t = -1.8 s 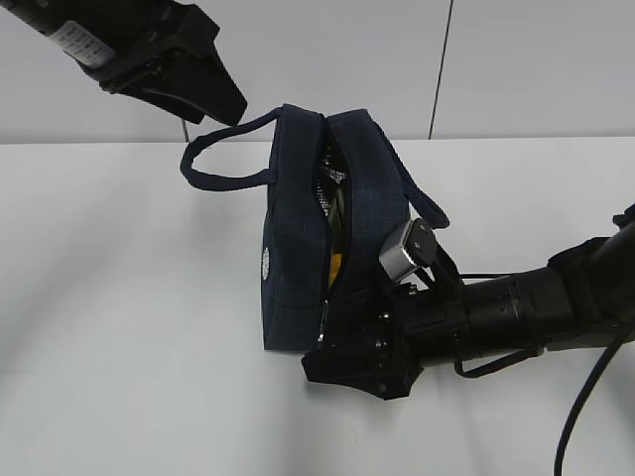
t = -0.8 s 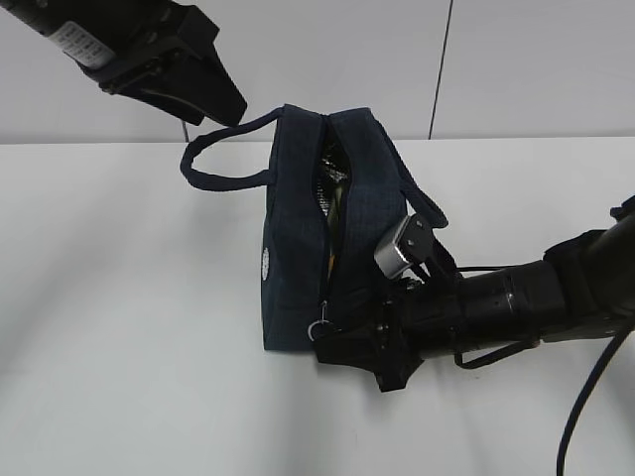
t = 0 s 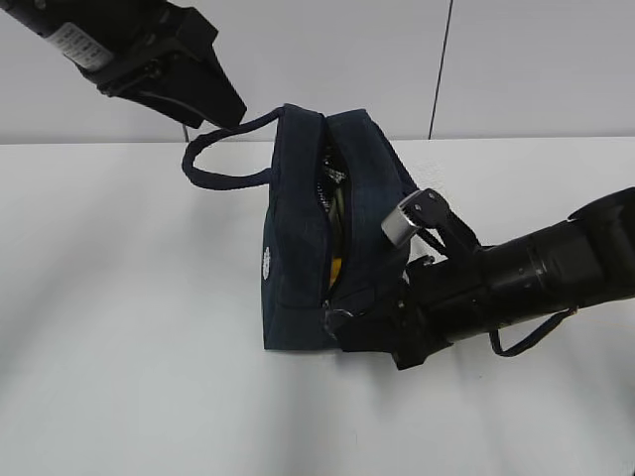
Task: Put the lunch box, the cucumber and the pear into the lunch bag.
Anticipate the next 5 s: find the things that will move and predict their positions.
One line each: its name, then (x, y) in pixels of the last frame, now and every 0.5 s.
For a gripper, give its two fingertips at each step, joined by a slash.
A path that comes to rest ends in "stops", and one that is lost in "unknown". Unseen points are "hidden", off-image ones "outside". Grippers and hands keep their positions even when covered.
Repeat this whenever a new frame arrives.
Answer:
robot's left gripper: (210, 119)/(239, 120) (207, 131)/(236, 132) (208, 131)/(237, 132) (210, 137)/(239, 137) (246, 180)/(278, 163) (270, 196)/(300, 176) (279, 204)/(308, 186) (295, 195)/(296, 194) (293, 204)/(294, 204) (293, 218)/(294, 218) (287, 230)/(287, 230)
robot's right gripper: (338, 343)/(338, 343) (354, 298)/(354, 298) (339, 224)/(339, 224) (329, 160)/(329, 160) (330, 142)/(330, 142) (329, 143)/(329, 143) (331, 142)/(331, 142) (332, 138)/(332, 138) (325, 103)/(325, 103) (323, 81)/(323, 81) (311, 115)/(311, 115)

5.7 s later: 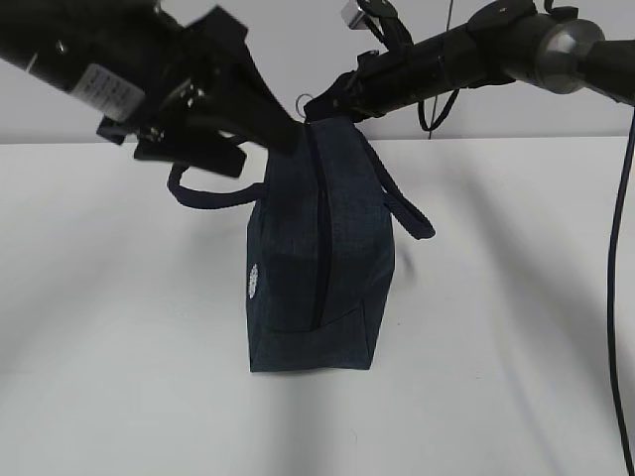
navy lunch bag: (317, 242) (317, 242) (316, 243) (309, 240) (301, 237) (296, 236) (298, 237) stops
robot's left gripper: (251, 163)/(292, 143) (257, 107)/(290, 86) (260, 136)/(289, 117) (283, 142)/(285, 141) (287, 129)/(289, 128) (284, 117)/(286, 116) (233, 131)/(273, 112) (127, 118)/(174, 112) (13, 98)/(72, 97) outside outside
robot's right gripper: (310, 115)/(310, 115) (309, 118)/(309, 118) (309, 119)/(309, 119) (310, 120)/(310, 120) (318, 129)/(318, 129) (330, 147)/(330, 147) (319, 128)/(342, 118) (334, 110)/(363, 116) (390, 132)/(429, 139) (473, 137)/(523, 139) (597, 243)/outside

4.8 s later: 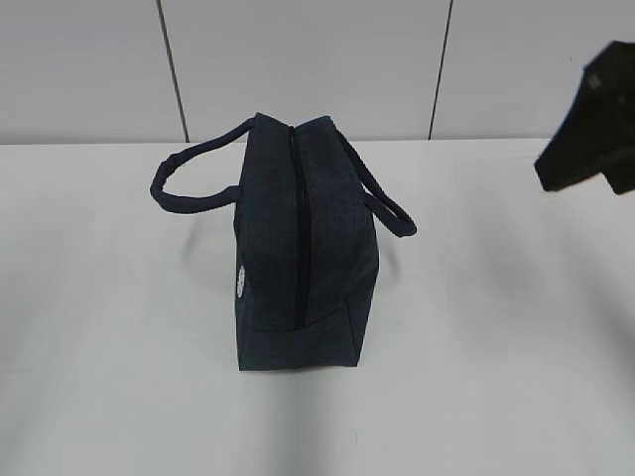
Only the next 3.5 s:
robot's right gripper: (550, 181)/(605, 180) outside outside stops

